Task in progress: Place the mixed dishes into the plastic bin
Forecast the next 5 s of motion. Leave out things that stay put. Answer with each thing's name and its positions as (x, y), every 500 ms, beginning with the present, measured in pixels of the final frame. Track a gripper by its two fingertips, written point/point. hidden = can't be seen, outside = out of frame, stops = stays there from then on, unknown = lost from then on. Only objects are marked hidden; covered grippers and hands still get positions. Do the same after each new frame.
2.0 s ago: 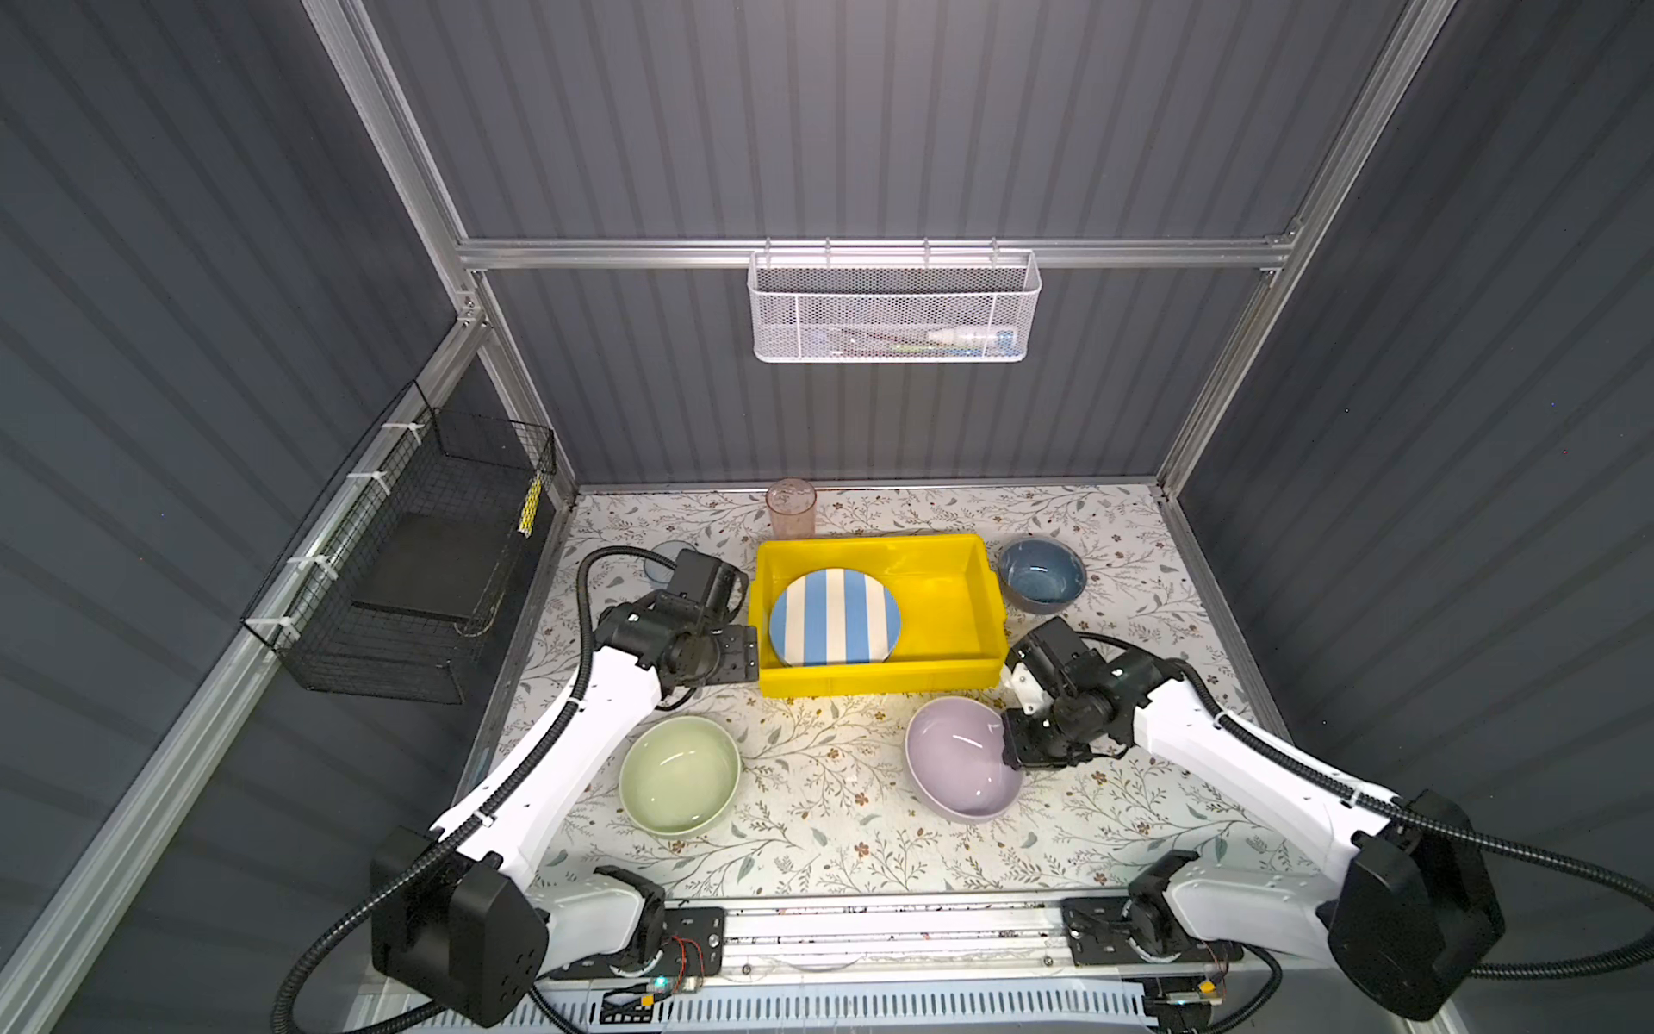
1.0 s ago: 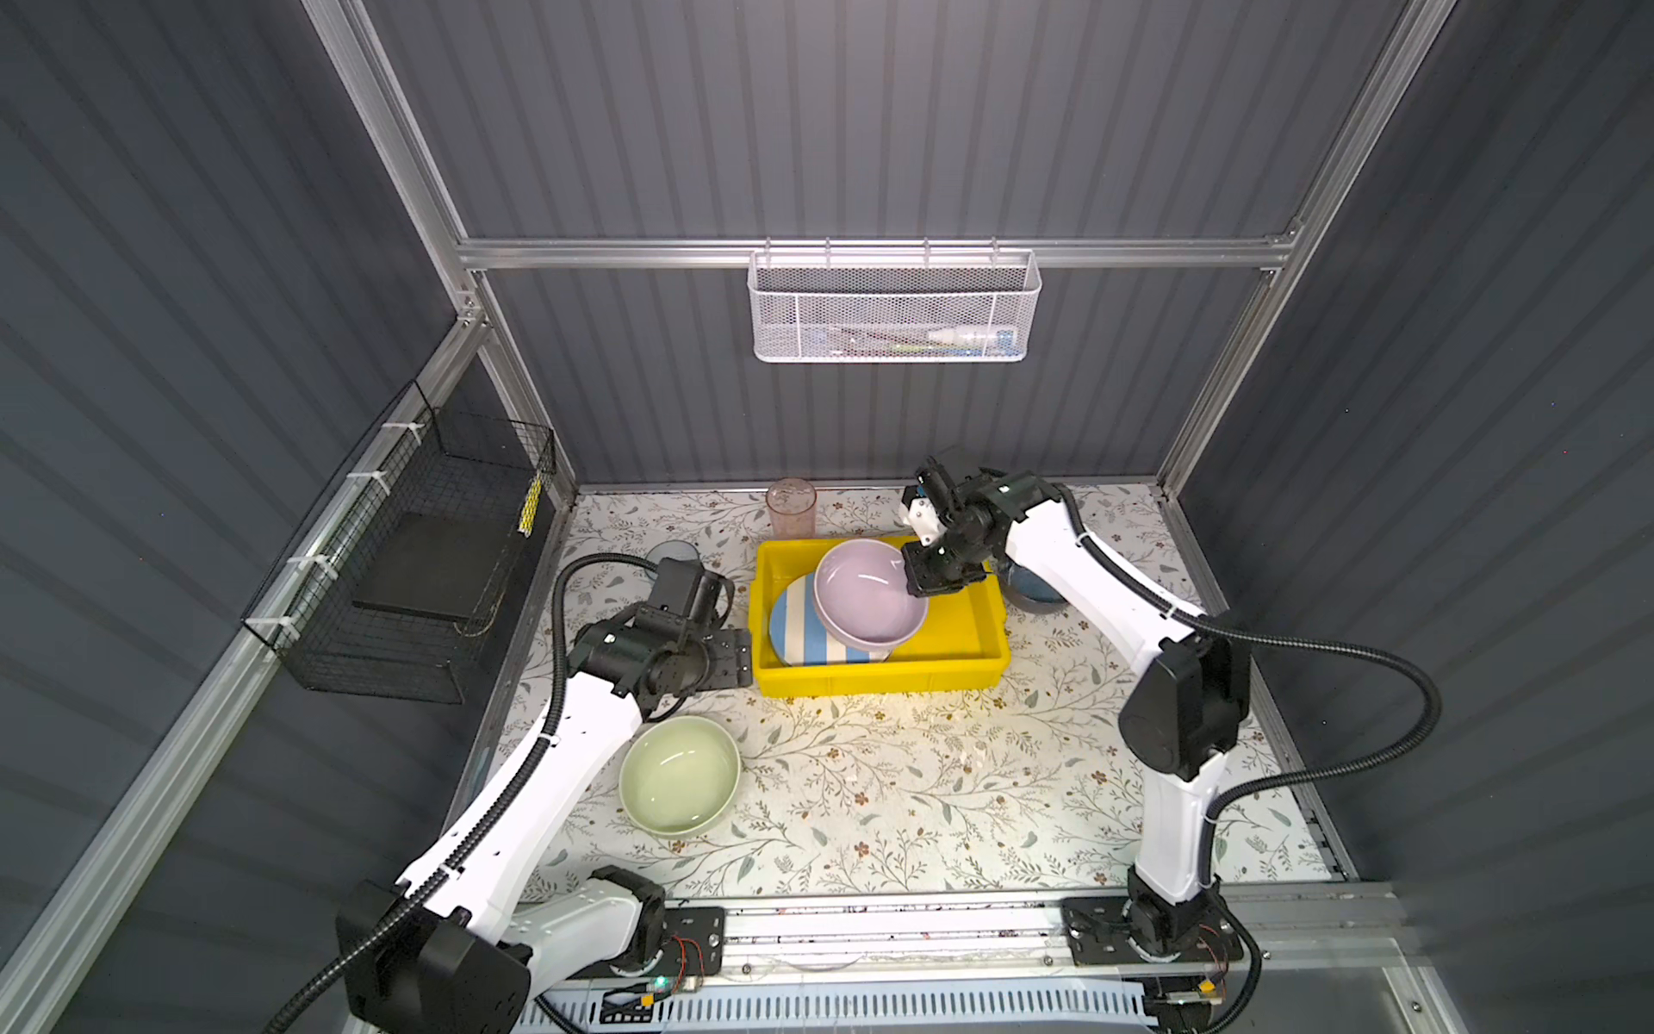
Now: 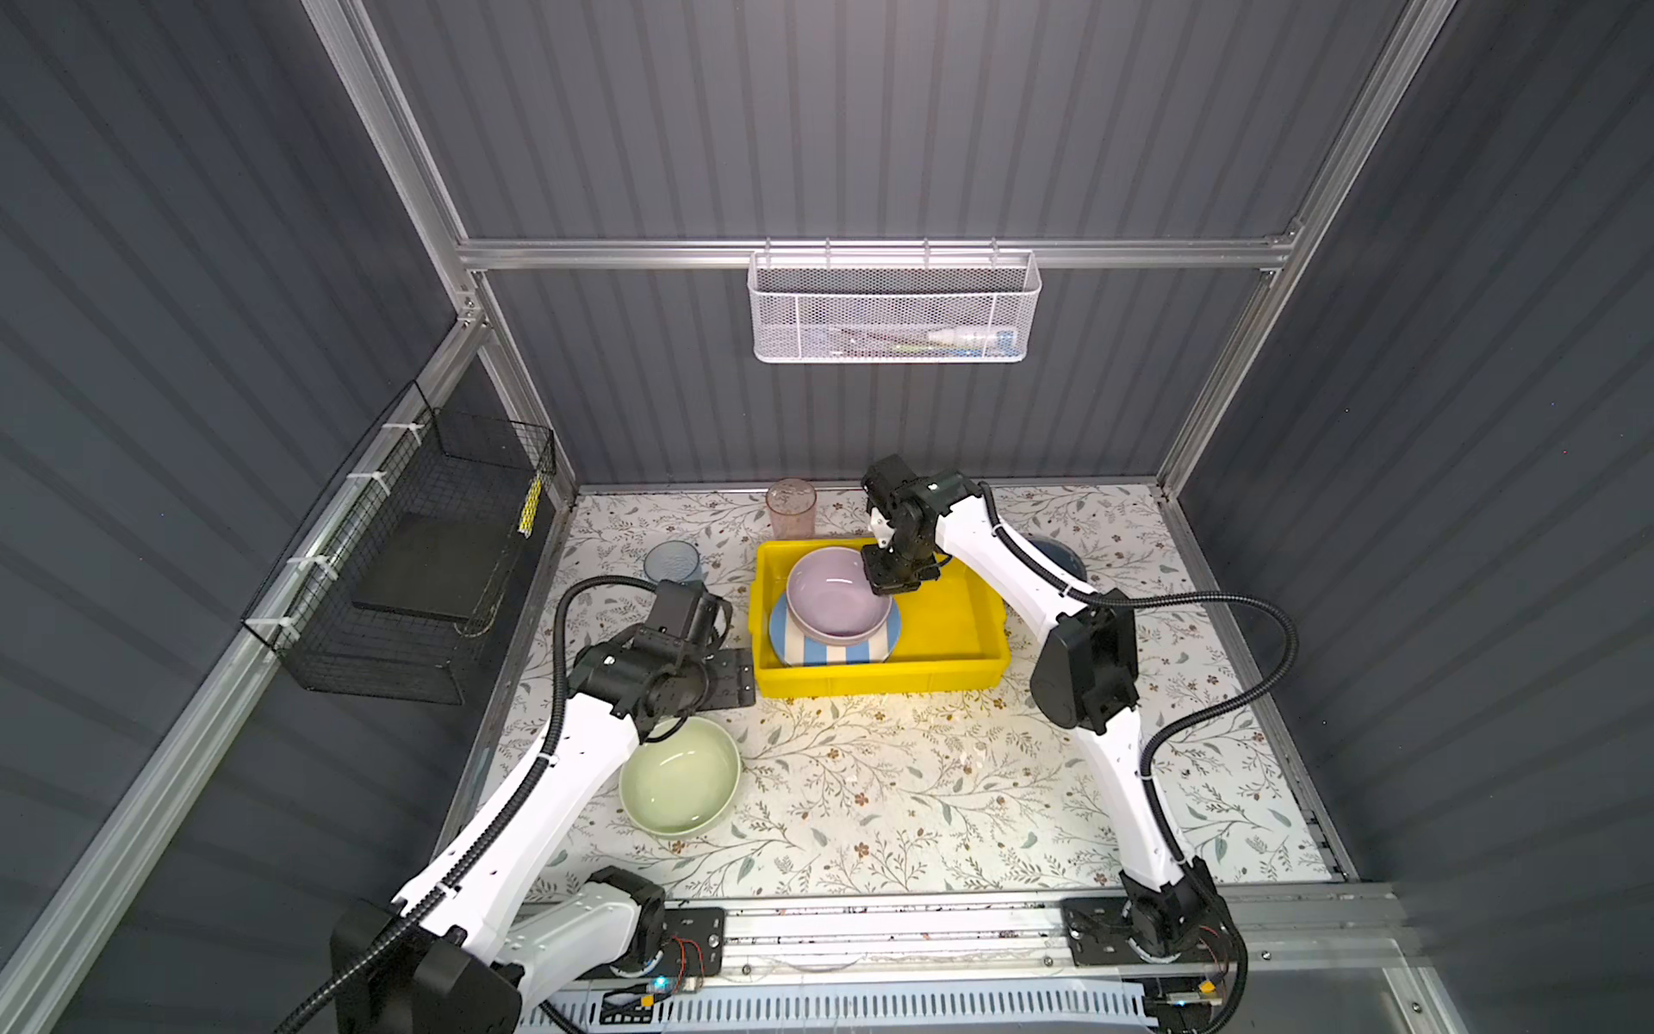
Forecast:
robot's left gripper: (692, 683)/(751, 678) (692, 683)/(751, 678) (688, 685)/(748, 679) (667, 691)/(728, 680) (610, 726)/(672, 695) (604, 778)/(656, 740) (623, 824)/(661, 795) (635, 821)/(656, 804) (643, 825)/(657, 814) (651, 812)/(658, 808) (654, 796)/(658, 793)
robot's right gripper: (876, 593)/(881, 593) (874, 597)/(878, 596) (864, 592)/(877, 590) (866, 571)/(901, 566) (902, 592)/(937, 589) (930, 600)/(963, 602) (932, 596)/(962, 599) (933, 597)/(962, 601) (938, 596)/(966, 602) (946, 597)/(974, 604) (954, 593)/(982, 599)

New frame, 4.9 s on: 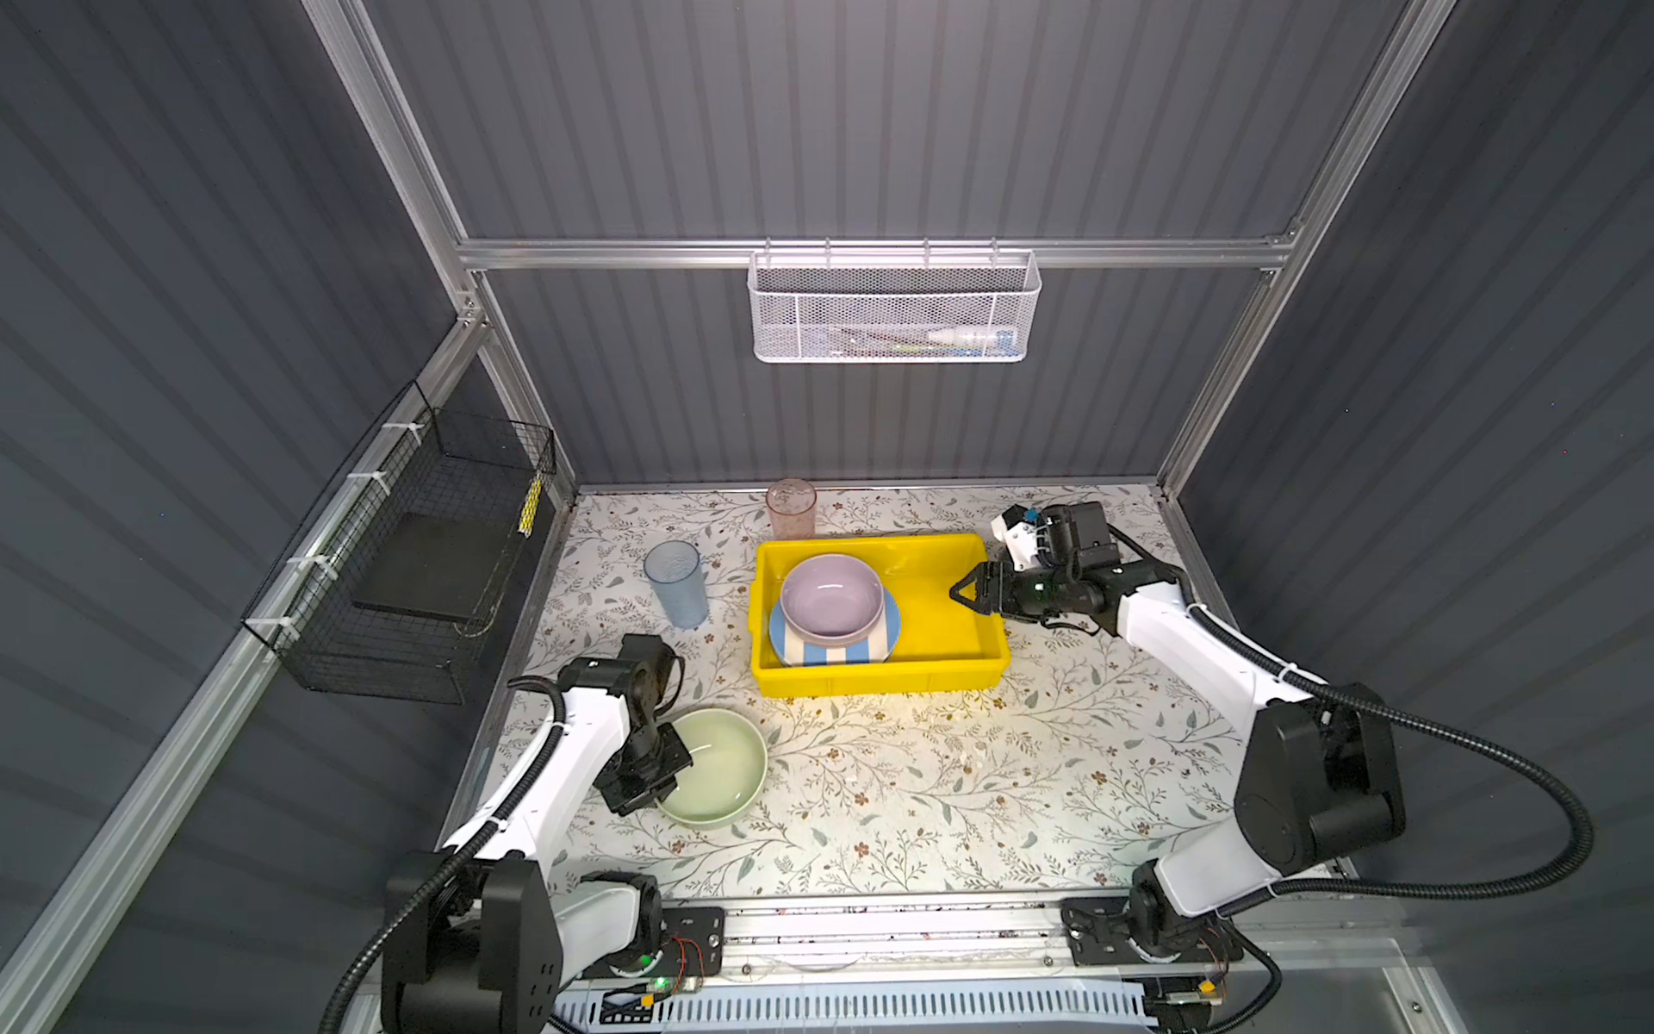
light green bowl: (708, 765) (701, 729) (700, 671) (732, 602) (777, 577) (817, 563) (835, 580) stops
robot's left gripper: (656, 803)/(660, 800) (641, 758)/(645, 756) (639, 693)/(644, 692) (675, 616)/(679, 615) (727, 585)/(730, 584) (768, 568)/(772, 567) (791, 580)/(795, 580) (788, 584)/(791, 584) (789, 588)/(792, 588) (774, 577)/(801, 575) (730, 603)/(764, 599)
robot's right gripper: (951, 594)/(979, 600) (965, 594)/(995, 600) (986, 610)/(1023, 614) (994, 625)/(1034, 627) (995, 633)/(1038, 636) (990, 646)/(1034, 651) (991, 649)/(1036, 653) (992, 649)/(1037, 654) (992, 653)/(1038, 658) (994, 648)/(1040, 654) (1024, 610)/(1068, 624)

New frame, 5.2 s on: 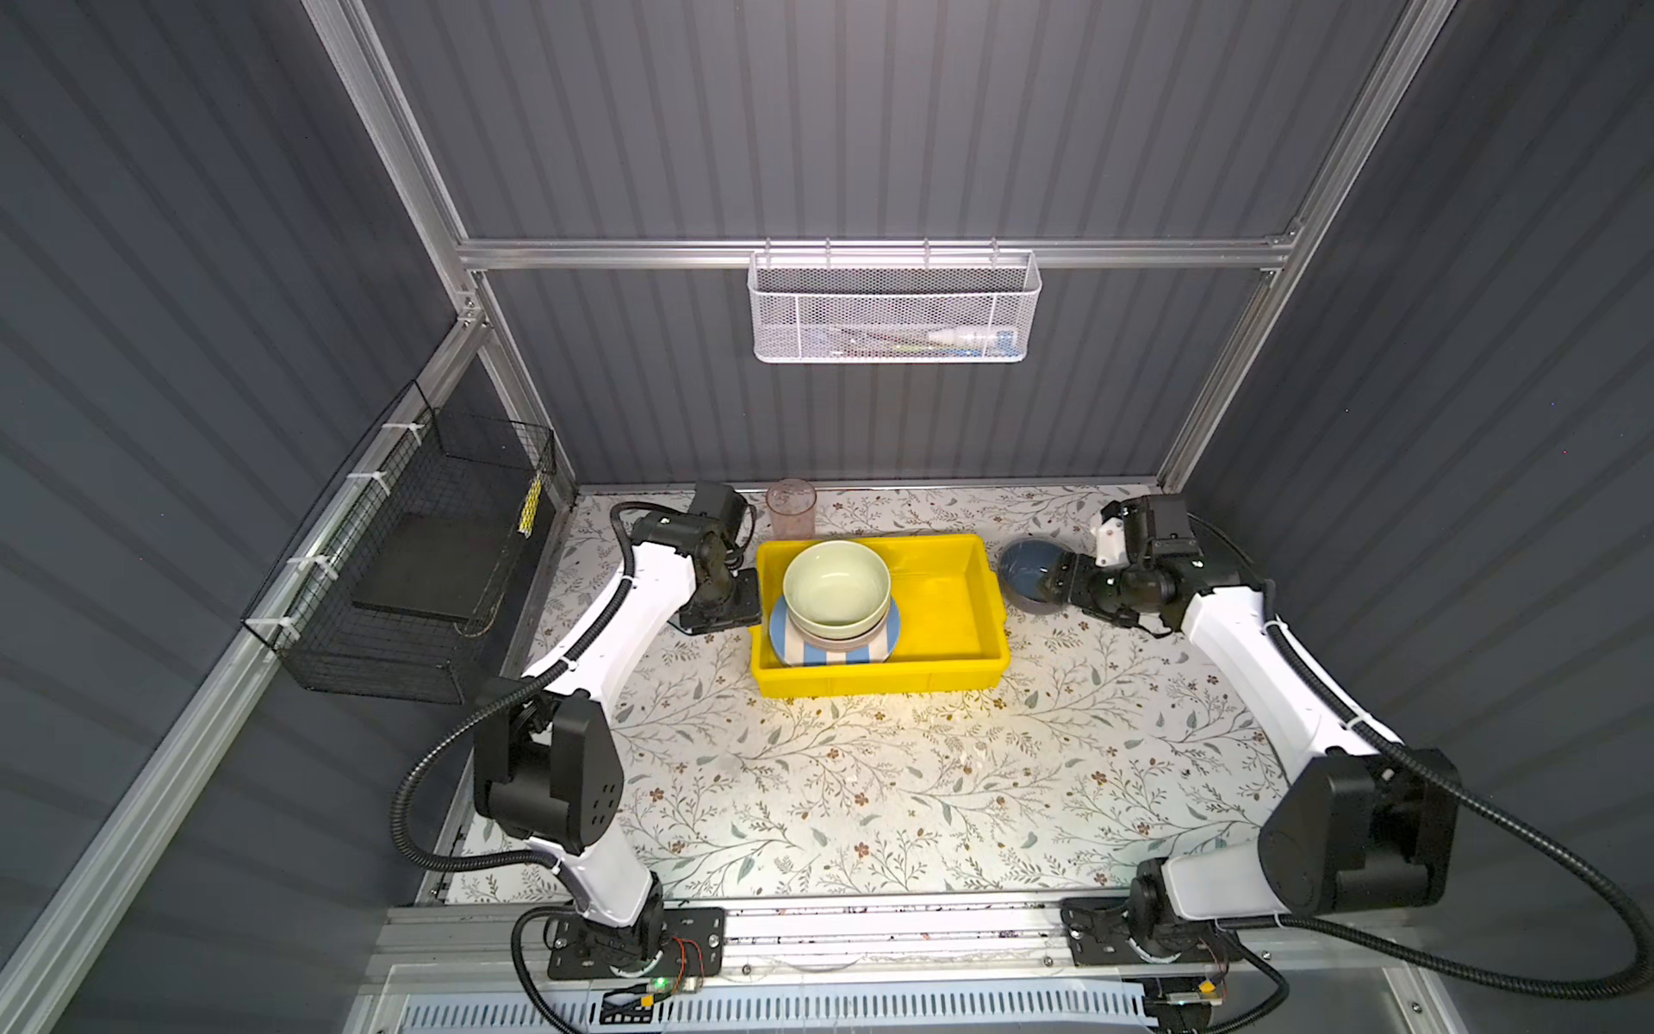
dark blue bowl: (1039, 574) (1039, 574) (1039, 574) (1039, 574) (1044, 571) (1042, 531) (997, 514) (926, 527) (855, 540) (841, 559) (835, 572)
robot's left gripper: (726, 625)/(756, 620) (737, 639)/(763, 634) (728, 634)/(756, 628) (704, 636)/(747, 626) (684, 638)/(739, 627) (678, 642)/(737, 631) stops
robot's right gripper: (1038, 585)/(1081, 600) (1064, 581)/(1093, 592) (1067, 576)/(1086, 583) (1068, 585)/(1078, 589) (1075, 592)/(1079, 594) (1101, 527)/(1105, 528) (1009, 492)/(1014, 491) (931, 509)/(935, 509) (891, 533)/(894, 532) (875, 552)/(879, 552) (871, 565)/(875, 564)

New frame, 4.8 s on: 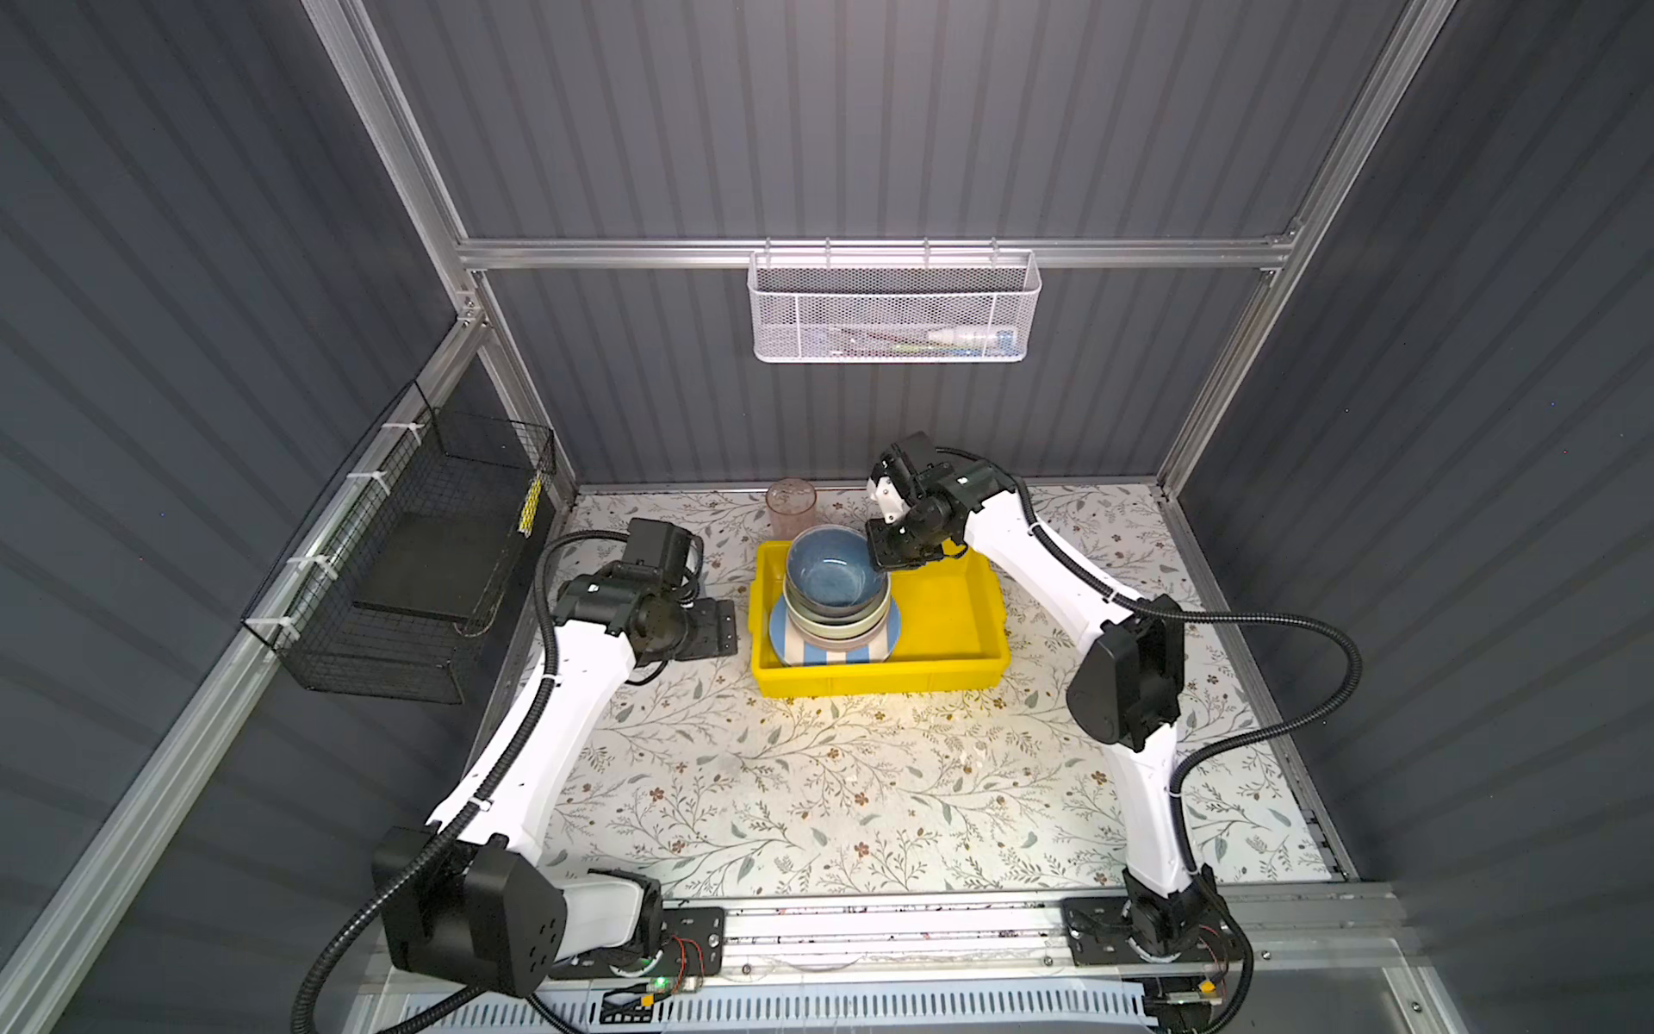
lilac bowl: (832, 600) (832, 600) (832, 600) (832, 600) (832, 600) (832, 600) (832, 600) (832, 600) (832, 600) (832, 610) (830, 664)
light green bowl: (837, 589) (837, 589) (837, 589) (837, 589) (837, 589) (837, 589) (837, 589) (837, 589) (837, 589) (832, 600) (830, 654)
dark blue bowl: (835, 571) (835, 574) (835, 579) (835, 584) (835, 584) (835, 584) (835, 584) (835, 584) (835, 584) (832, 595) (829, 649)
yellow plastic bin: (879, 615) (879, 615) (879, 615) (879, 615) (879, 615) (879, 615) (879, 615) (879, 615) (879, 615) (876, 626) (874, 677)
blue and white striped plate: (835, 623) (835, 623) (835, 623) (835, 623) (835, 623) (835, 623) (835, 623) (835, 623) (835, 623) (832, 633) (829, 688)
robot's left gripper: (669, 644)/(731, 636) (669, 644)/(731, 636) (669, 645)/(731, 636) (667, 649)/(729, 641) (666, 652)/(729, 643) (676, 648)/(732, 640) (707, 648)/(751, 641) (726, 657)/(762, 652) (745, 660)/(767, 658) (754, 669)/(761, 668) (744, 732)/(751, 731)
robot's right gripper: (870, 563)/(874, 563) (872, 565)/(876, 564) (872, 569)/(877, 569) (869, 569)/(878, 568) (863, 568)/(878, 565) (883, 542)/(921, 537) (986, 608)/(1022, 611) (986, 639)/(1014, 643) (985, 651)/(1006, 654) (982, 667)/(995, 669) (992, 727)/(1006, 728)

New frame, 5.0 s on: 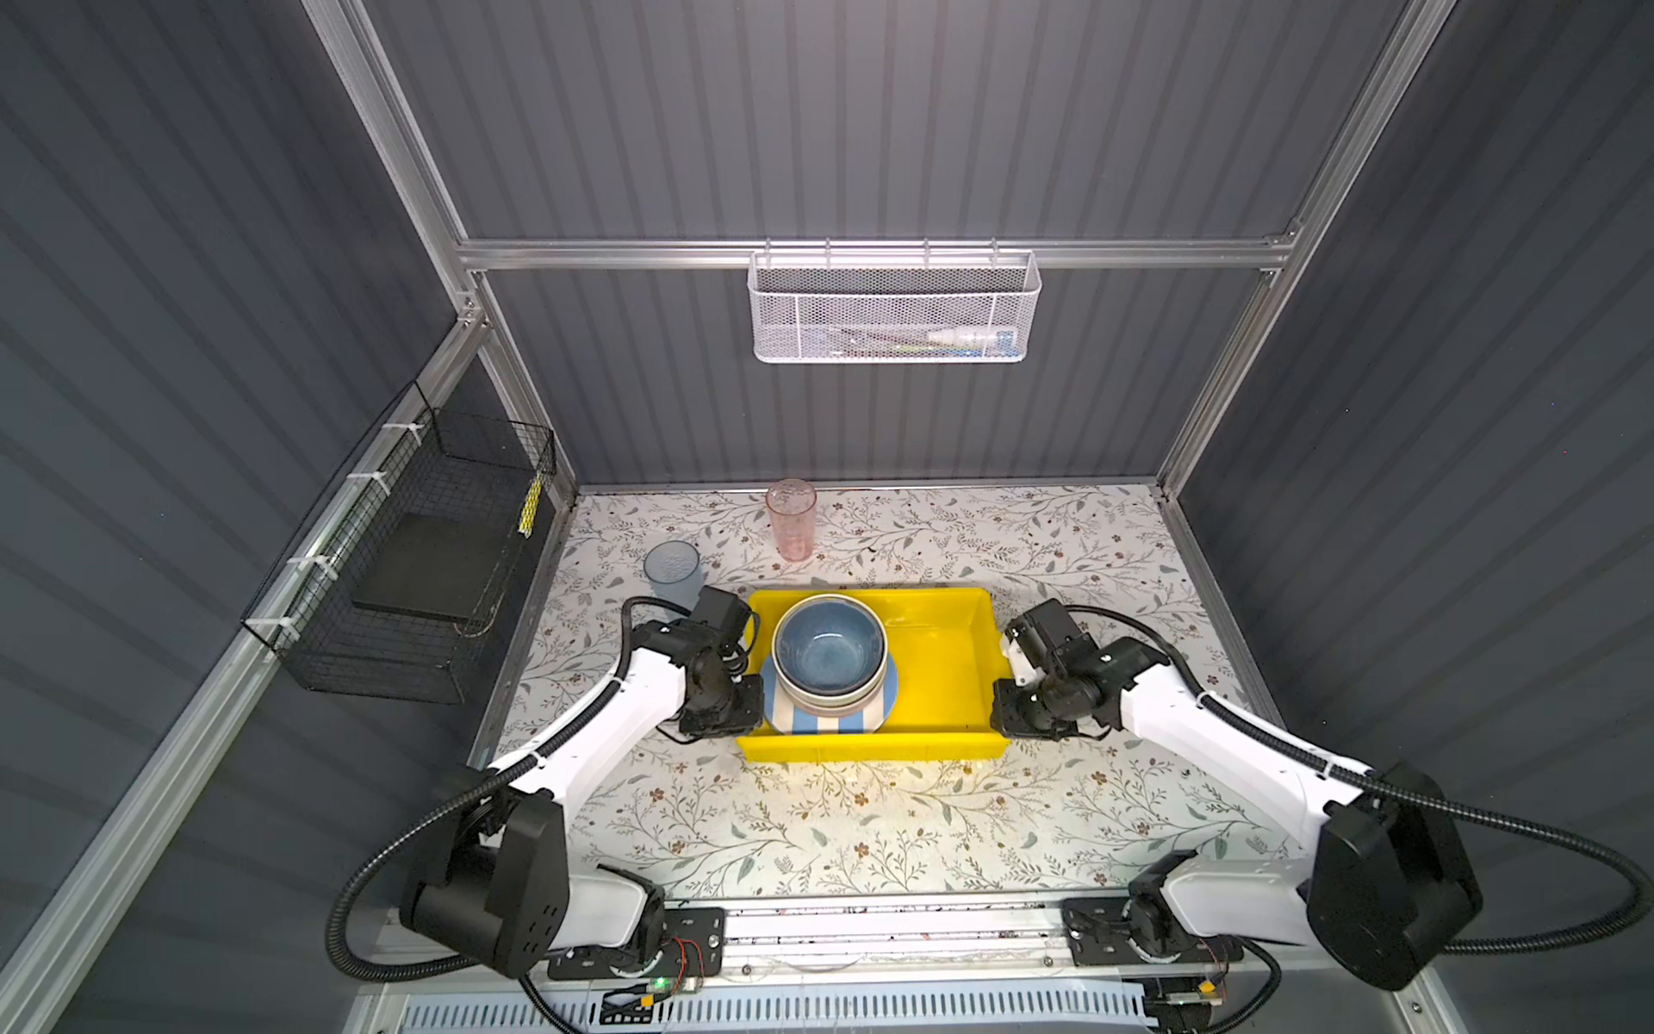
lilac bowl: (830, 662) (830, 701) stops
light green bowl: (830, 651) (830, 690) stops
dark blue bowl: (830, 646) (827, 685) stops
yellow plastic bin: (873, 675) (876, 711) stops
blue and white striped plate: (830, 685) (827, 724) stops
translucent blue cup: (677, 584) (677, 584) (677, 584) (677, 584) (677, 584) (677, 584) (677, 584) (682, 586) (690, 575) (700, 554) (752, 540)
robot's left gripper: (745, 728)/(752, 727) (737, 773)/(748, 771) (729, 732)/(762, 726) (669, 625)/(714, 616) (616, 591)/(674, 580) (618, 573)/(664, 565) (635, 574)/(659, 570) (648, 577)/(656, 575) (658, 577)/(660, 577) (658, 550)/(660, 550) (723, 529)/(726, 529)
robot's right gripper: (992, 724)/(1005, 725) (996, 764)/(1010, 765) (994, 753)/(1031, 754) (986, 716)/(1038, 713) (964, 695)/(1015, 689) (965, 686)/(1015, 679) (964, 684)/(1013, 678) (966, 685)/(1015, 681) (967, 683)/(1015, 679) (958, 659)/(1001, 656) (936, 586)/(976, 584)

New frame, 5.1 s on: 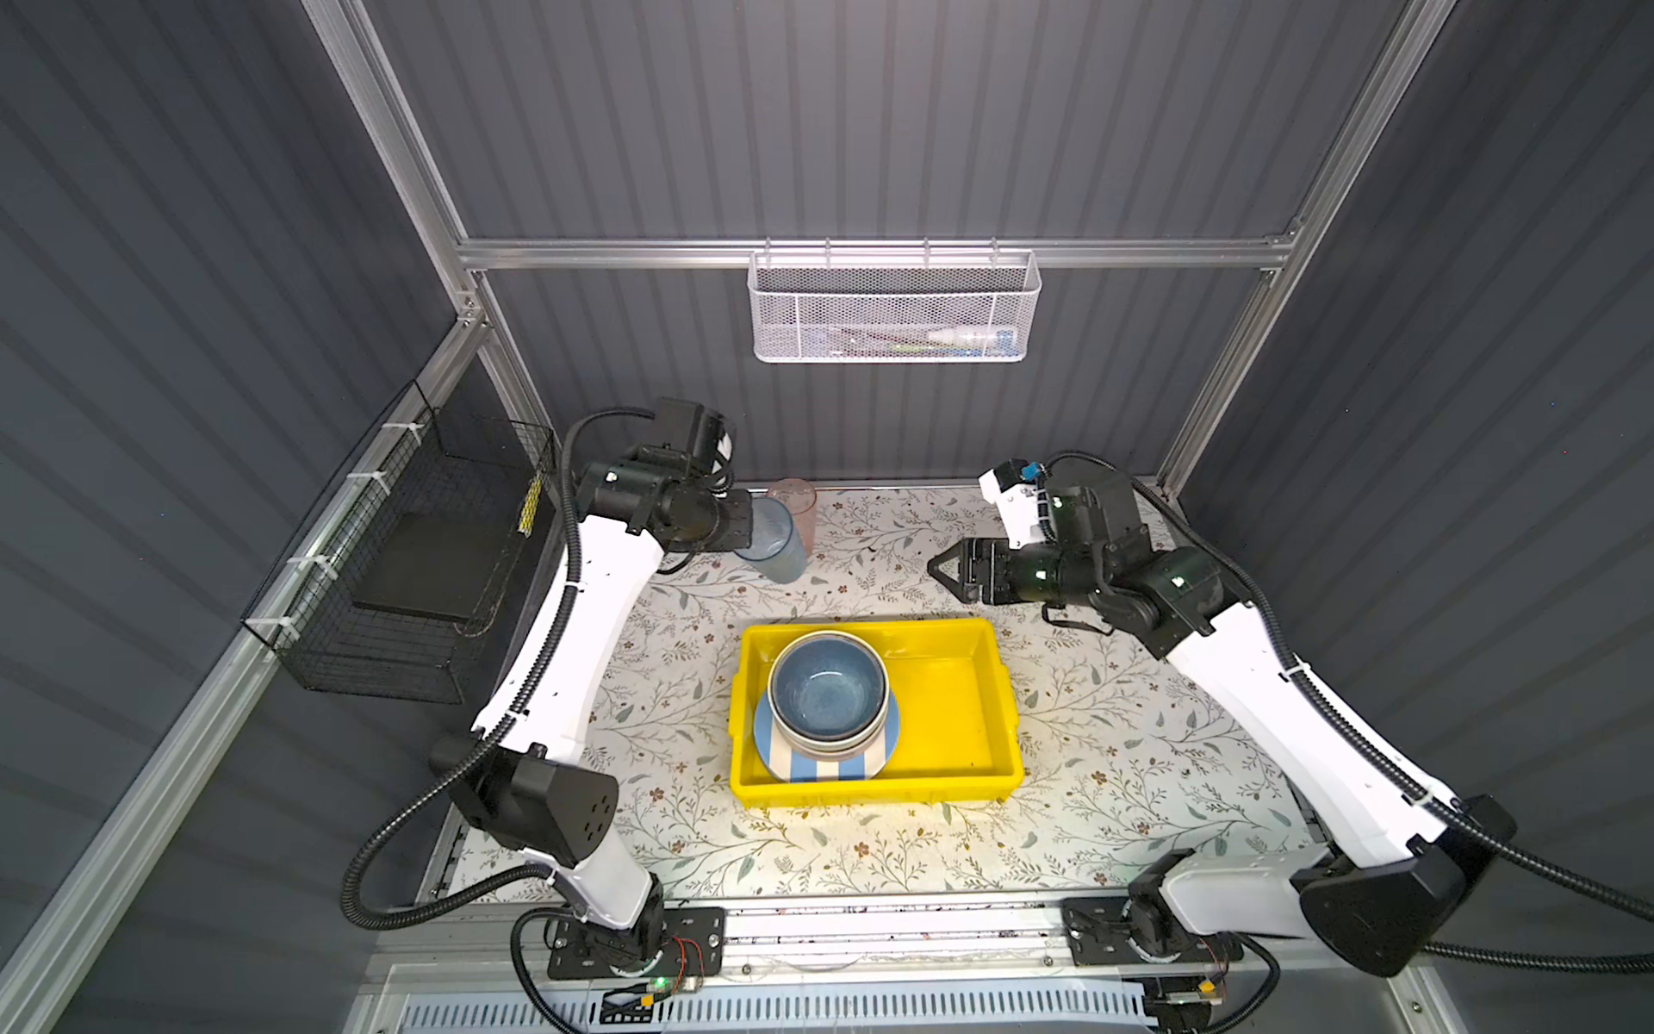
translucent blue cup: (770, 538) (881, 558) (912, 568) (919, 566) (915, 569) (927, 566) (942, 583) (949, 611) (955, 635) (959, 651) (961, 651)
robot's left gripper: (735, 531)/(737, 530) (841, 548)/(844, 549) (888, 557)/(890, 557) (892, 558)/(895, 558) (892, 556)/(894, 556) (907, 555)/(921, 557) (893, 566)/(931, 571) (825, 572)/(879, 576) (755, 587)/(822, 584) (747, 606)/(814, 605) (748, 606)/(815, 607)
robot's right gripper: (928, 568)/(967, 567) (920, 546)/(953, 546) (938, 555)/(965, 554) (938, 560)/(954, 559) (939, 560)/(947, 559) (953, 560)/(958, 559) (972, 571)/(975, 571) (981, 616)/(984, 616) (980, 638)/(983, 637) stops

